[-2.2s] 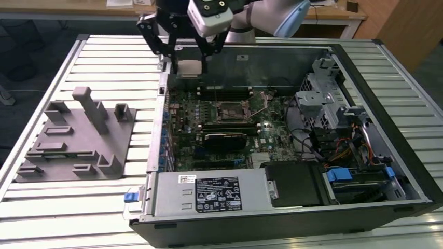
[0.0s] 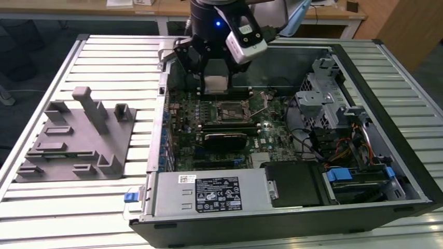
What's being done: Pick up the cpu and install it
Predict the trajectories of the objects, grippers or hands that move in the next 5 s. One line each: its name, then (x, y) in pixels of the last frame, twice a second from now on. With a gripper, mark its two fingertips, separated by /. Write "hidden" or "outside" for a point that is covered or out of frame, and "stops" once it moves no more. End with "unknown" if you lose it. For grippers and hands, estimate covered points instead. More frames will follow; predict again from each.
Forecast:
silver square CPU: (216, 84) (219, 87) (222, 89) (223, 91) (224, 91) (224, 91) (225, 92) (227, 93) (229, 94) stops
gripper: (227, 86)/(204, 86) (230, 89)/(208, 89) (232, 91)/(211, 92) (234, 93)/(213, 93) (233, 93)/(213, 94) (233, 93)/(213, 93) (234, 93)/(215, 94) (236, 94)/(217, 95) (237, 94)/(218, 95) (237, 95)/(219, 96) (238, 98)/(220, 99)

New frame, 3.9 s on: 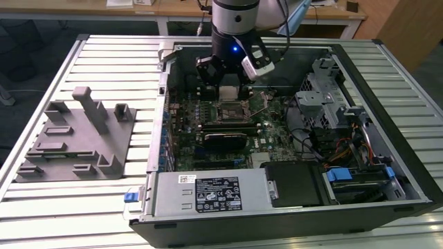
silver square CPU: (228, 93) (229, 94) (230, 96) (231, 98) (233, 98) (234, 99) stops
gripper: (237, 94)/(218, 95) (237, 95)/(218, 96) (238, 98)/(220, 98) (239, 99)/(221, 99) (241, 99)/(223, 99) (242, 100)/(224, 101) stops

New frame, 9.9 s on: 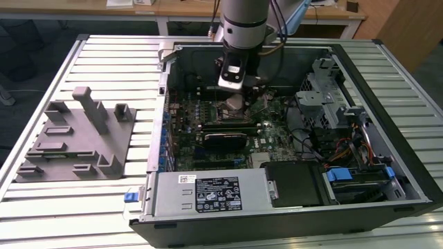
gripper: (244, 108)/(231, 99) (243, 109)/(232, 99) (243, 110)/(232, 99) (242, 111)/(233, 99) (241, 112)/(234, 99) (240, 113)/(234, 100) (239, 113)/(235, 100) stops

